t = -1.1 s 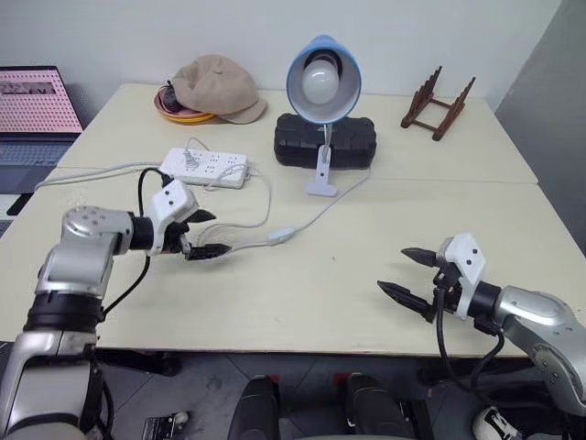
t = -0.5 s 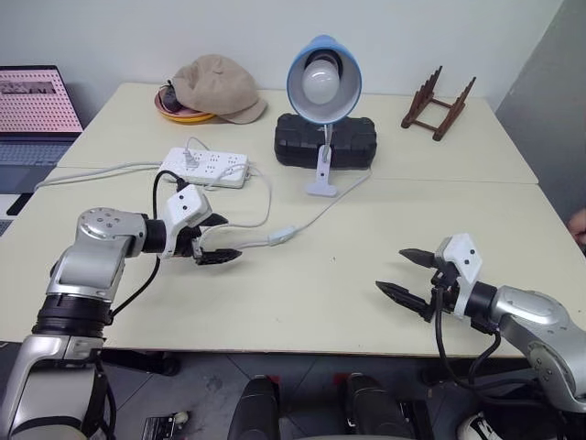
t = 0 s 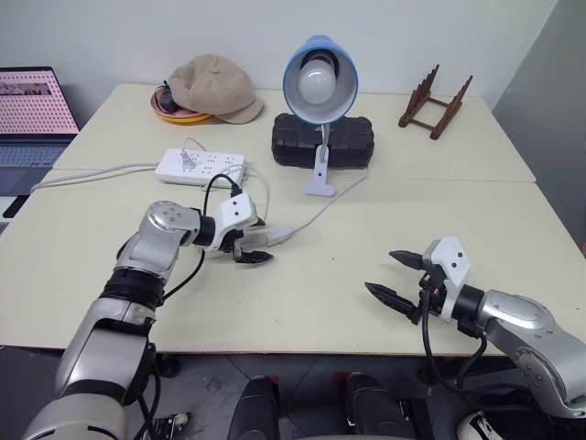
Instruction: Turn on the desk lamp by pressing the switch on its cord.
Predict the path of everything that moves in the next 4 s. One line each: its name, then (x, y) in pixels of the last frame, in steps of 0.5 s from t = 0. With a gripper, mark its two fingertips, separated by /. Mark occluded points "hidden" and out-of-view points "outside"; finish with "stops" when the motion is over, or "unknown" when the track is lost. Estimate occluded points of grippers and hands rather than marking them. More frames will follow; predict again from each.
white inline cord switch: (281, 236) (281, 235) (288, 233) (321, 224) (330, 221) (333, 220) (334, 221) (332, 235) (330, 248)
left gripper: (274, 257)/(266, 224) (277, 252)/(271, 231) (282, 244)/(279, 236) (319, 240)/(315, 236) (331, 239)/(327, 235) (334, 239)/(329, 236) (334, 241)/(329, 236) (327, 252)/(324, 241) (320, 263)/(318, 246)
right gripper: (364, 282)/(388, 253) (364, 282)/(390, 253) (362, 274)/(384, 248) (347, 235)/(351, 223) (339, 228)/(333, 210) (334, 232)/(326, 215) (335, 234)/(331, 221) (353, 252)/(366, 233) (371, 269)/(400, 244)

